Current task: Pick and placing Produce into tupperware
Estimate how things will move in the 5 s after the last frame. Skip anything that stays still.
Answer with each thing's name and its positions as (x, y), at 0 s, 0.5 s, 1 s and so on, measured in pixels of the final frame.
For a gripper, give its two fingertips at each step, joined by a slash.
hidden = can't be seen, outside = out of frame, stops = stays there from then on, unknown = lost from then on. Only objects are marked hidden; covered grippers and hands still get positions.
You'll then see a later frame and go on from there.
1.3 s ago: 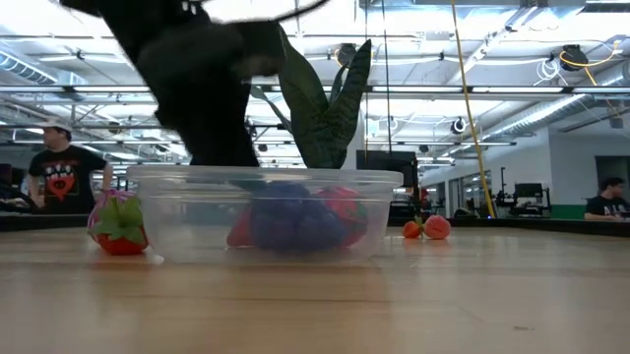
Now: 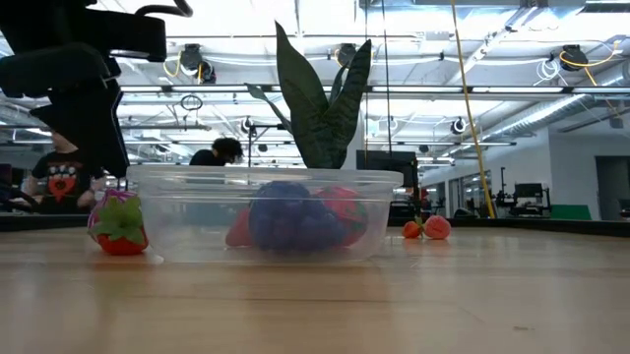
purple striped toy onion: (119, 217) (119, 217) (119, 217) (119, 217) (119, 217) (119, 217) (119, 217) (119, 217) (129, 217) (154, 216) (156, 216)
robot's left gripper: (126, 168)/(124, 176) (115, 140)/(110, 139) (120, 111)/(111, 98) (135, 105)/(129, 92) (140, 117)/(129, 104) (128, 172)/(117, 164) (136, 184)/(128, 174) (134, 185)/(125, 174) (135, 218)/(127, 218) (141, 225)/(133, 228) (156, 221)/(146, 227)

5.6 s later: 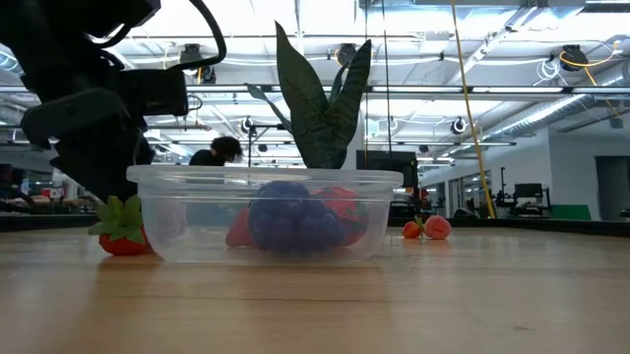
purple striped toy onion: (156, 216) (156, 216) (156, 216) (175, 177) (194, 138) (211, 114) (218, 146) (216, 166) (212, 182) (211, 182) (215, 178)
clear plastic container: (265, 213) (265, 213) (265, 213) (265, 213) (265, 213) (265, 213) (265, 213) (259, 209) (252, 204) (258, 202) (263, 213)
blue toy grapes: (294, 218) (294, 218) (294, 218) (294, 218) (294, 218) (294, 218) (294, 218) (287, 214) (279, 209) (285, 206) (287, 217)
robot's left gripper: (159, 221)/(150, 227) (157, 223)/(150, 227) (156, 224)/(151, 227) (139, 200)/(134, 202) (199, 94)/(192, 62) (223, 132)/(213, 97) (223, 169)/(213, 136) (221, 191)/(215, 165) (215, 199)/(209, 174) (215, 198)/(210, 173) (219, 195)/(213, 167)

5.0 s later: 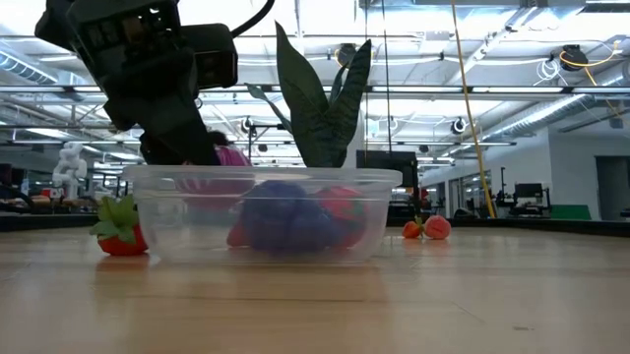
purple striped toy onion: (215, 178) (219, 174) (219, 161) (225, 156) (231, 171) (221, 187) (219, 202) (217, 213) stops
clear plastic container: (263, 213) (265, 213) (265, 213) (266, 213) (272, 213) (280, 213) stops
blue toy grapes: (287, 217) (290, 217) (290, 217) (292, 218) (306, 218) (319, 218) stops
robot's left gripper: (219, 195)/(213, 167) (224, 192)/(217, 161) (226, 170)/(217, 145) (229, 172)/(219, 148) (228, 194)/(213, 190) (231, 189)/(217, 184) (230, 189)/(215, 184) (235, 191)/(221, 185) (224, 103)/(208, 81) (138, 126)/(110, 99) (126, 176)/(109, 175)

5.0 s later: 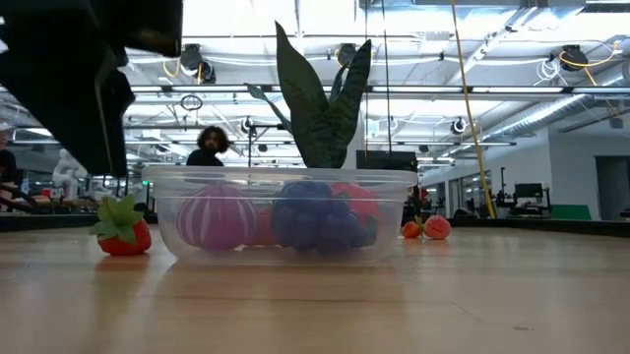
large leafy toy strawberry: (122, 227) (123, 227) (131, 228) (138, 226) stops
robot's left gripper: (126, 176)/(109, 175) (127, 193)/(106, 194) (130, 211)/(108, 216) (133, 207)/(107, 213) (141, 204)/(97, 215) (164, 201)/(119, 206) (159, 220)/(119, 226) (169, 219)/(133, 225) (166, 229)/(130, 235) (162, 229)/(136, 234) (153, 232)/(137, 234)

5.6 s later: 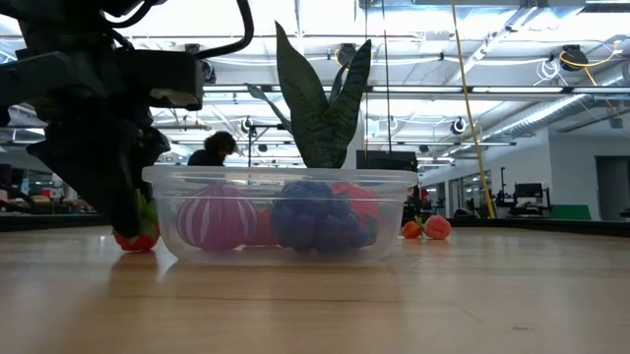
large leafy toy strawberry: (136, 224) (113, 210) (144, 93) (252, 82) (251, 144) (260, 155) (263, 159) (265, 160) (262, 171) (256, 189) (257, 189)
robot's left gripper: (144, 233)/(129, 236) (126, 217)/(110, 219) (155, 107)/(140, 93) (256, 91)/(246, 79) (262, 149)/(253, 142) (264, 165)/(254, 159) (268, 166)/(259, 161) (271, 167)/(262, 162) (269, 182)/(260, 178) (261, 187)/(252, 183) (264, 186)/(252, 182)

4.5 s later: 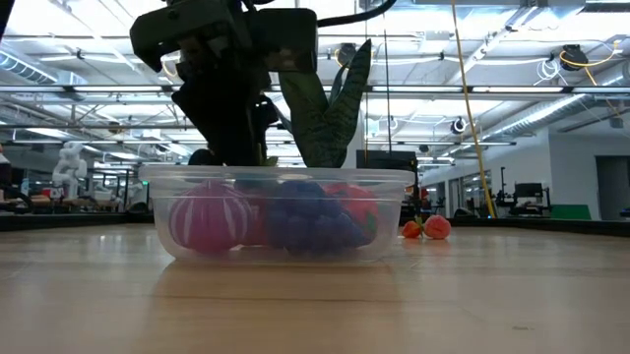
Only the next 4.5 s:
robot's left gripper: (261, 187)/(252, 183) (264, 186)/(252, 182) (238, 77)/(225, 62) outside (159, 5)/outside (155, 8)/outside (162, 16)/(155, 6) (165, 20)/(158, 12) stops
robot's right gripper: outside outside outside outside (460, 58)/(455, 71) (456, 128)/(452, 145) (443, 160)/(440, 172) (446, 197)/(441, 202) (443, 215)/(436, 217) (431, 212)/(426, 214)

